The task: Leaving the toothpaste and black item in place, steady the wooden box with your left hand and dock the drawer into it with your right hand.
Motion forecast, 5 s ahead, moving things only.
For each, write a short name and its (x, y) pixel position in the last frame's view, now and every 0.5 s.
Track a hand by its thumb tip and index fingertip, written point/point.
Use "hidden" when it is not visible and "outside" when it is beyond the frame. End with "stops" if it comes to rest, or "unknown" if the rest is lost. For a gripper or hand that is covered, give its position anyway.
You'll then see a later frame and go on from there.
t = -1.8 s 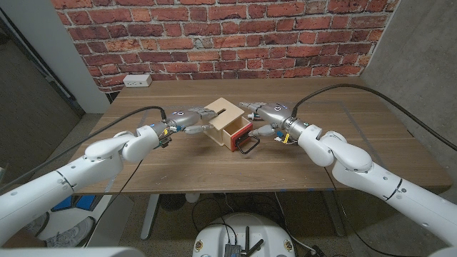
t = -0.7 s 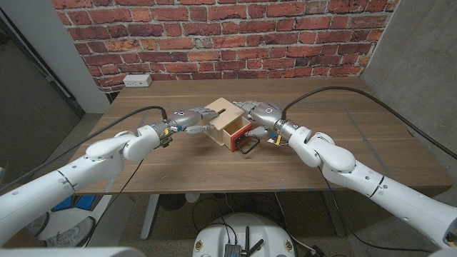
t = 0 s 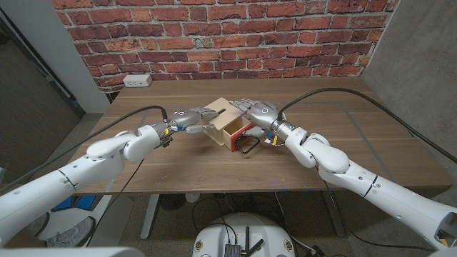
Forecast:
red-fronted wooden drawer with black handle: (237, 133) (236, 133) (234, 131) (233, 130) (231, 129) (229, 128) stops
right robot hand: (242, 133)/(230, 102) (241, 132)/(228, 101) (241, 130)/(228, 99) (239, 128)/(227, 97) (238, 127)/(226, 95) (236, 125)/(224, 94) (234, 125)/(223, 94) (233, 125)/(224, 94) (234, 126)/(227, 94) stops

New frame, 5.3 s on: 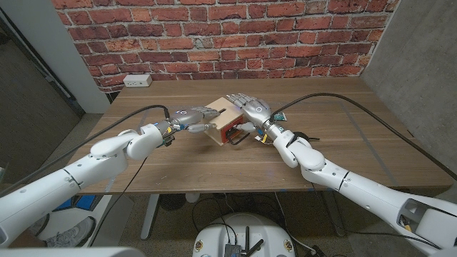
left robot hand: (216, 126)/(220, 114) (216, 125)/(220, 113) (216, 125)/(220, 113) (216, 125)/(220, 112) (216, 124)/(220, 112) (216, 124)/(219, 112) (216, 124)/(219, 112) (215, 123)/(219, 112) (213, 119)/(217, 108) (208, 111)/(211, 100) (205, 102)/(206, 91)
right robot hand: (233, 127)/(226, 96) (233, 126)/(225, 95) (232, 125)/(225, 94) (232, 125)/(225, 94) (232, 125)/(226, 94) (236, 126)/(230, 95) (240, 126)/(234, 96) (243, 126)/(239, 96) (247, 125)/(243, 94) (251, 121)/(249, 91) (253, 117)/(253, 89)

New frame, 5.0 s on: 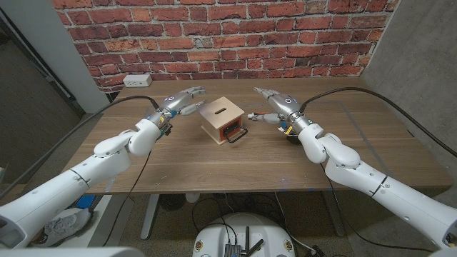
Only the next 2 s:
left robot hand: (205, 102)/(206, 91) (202, 97)/(201, 86) (199, 95)/(199, 85) (196, 93)/(196, 83) (194, 91)/(193, 82)
right robot hand: (253, 117)/(253, 89) (258, 113)/(261, 86) (261, 107)/(269, 84) (265, 99)/(276, 83) (268, 94)/(279, 82)

